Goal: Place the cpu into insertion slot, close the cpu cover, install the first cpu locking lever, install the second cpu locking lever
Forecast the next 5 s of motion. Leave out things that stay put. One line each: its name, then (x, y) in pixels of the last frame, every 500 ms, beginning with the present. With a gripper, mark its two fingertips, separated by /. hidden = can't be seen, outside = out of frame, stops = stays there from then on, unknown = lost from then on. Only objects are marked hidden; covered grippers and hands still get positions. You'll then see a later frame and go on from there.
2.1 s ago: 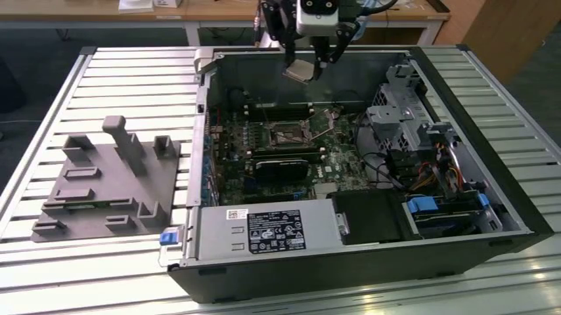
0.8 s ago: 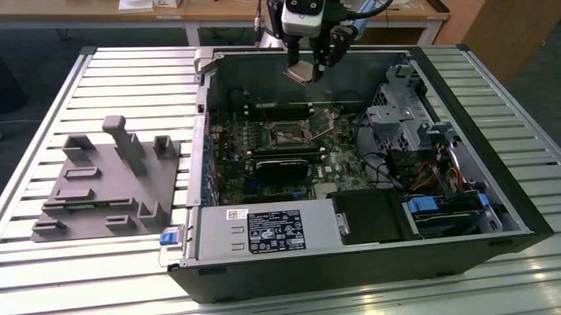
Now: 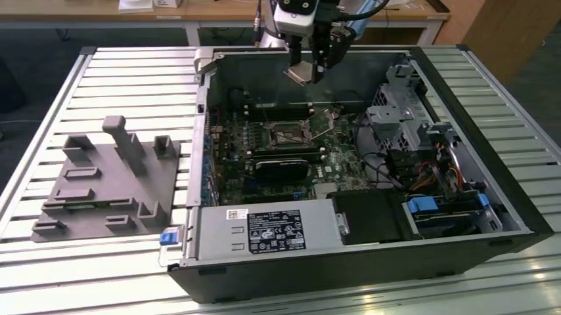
square silver CPU: (302, 73) (302, 73) (302, 74) (302, 75) (302, 75) (302, 76) (301, 78) (301, 80) (301, 83) (300, 86) (300, 89)
gripper: (315, 89)/(296, 75) (314, 90)/(297, 75) (314, 91)/(298, 76) (314, 91)/(299, 76) (314, 93)/(300, 76) (313, 94)/(302, 77) (312, 96)/(302, 79) (312, 98)/(302, 81) (311, 101)/(302, 84) (311, 104)/(302, 87) (310, 108)/(303, 91)

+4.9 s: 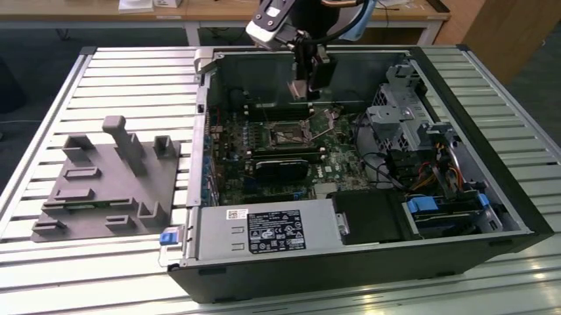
square silver CPU: (300, 88) (299, 91) (299, 93) (298, 95) (297, 98) (295, 101) (295, 104) (294, 106) (293, 107) stops
gripper: (310, 107)/(302, 90) (309, 111)/(303, 93) (307, 110)/(301, 93) (306, 113)/(301, 96) (304, 114)/(299, 98) (303, 117)/(298, 101) (302, 120)/(297, 104) (302, 121)/(297, 105) (300, 122)/(296, 106) (298, 125)/(294, 109) (297, 128)/(293, 112)

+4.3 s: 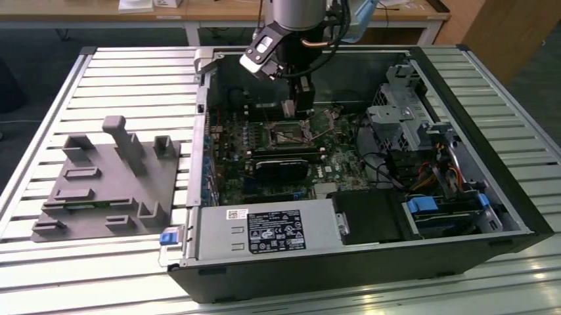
square silver CPU: (293, 108) (292, 110) (292, 112) (291, 114) (290, 116) (290, 117) (289, 119) (288, 121) (288, 123) stops
gripper: (299, 124)/(295, 108) (297, 127)/(293, 111) (297, 128)/(293, 112) (297, 130)/(293, 114) (296, 131)/(292, 115) (295, 132)/(291, 116) (294, 133)/(291, 117) (293, 135)/(290, 120) (293, 137)/(289, 122) stops

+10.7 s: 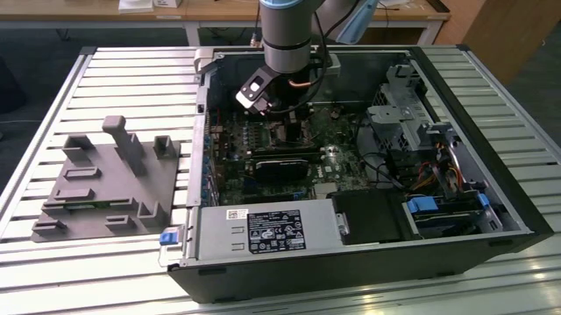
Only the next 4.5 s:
gripper: (291, 148)/(288, 130) (291, 147)/(288, 129) (291, 145)/(288, 129) (290, 140)/(288, 133) (289, 136)/(288, 135) stops

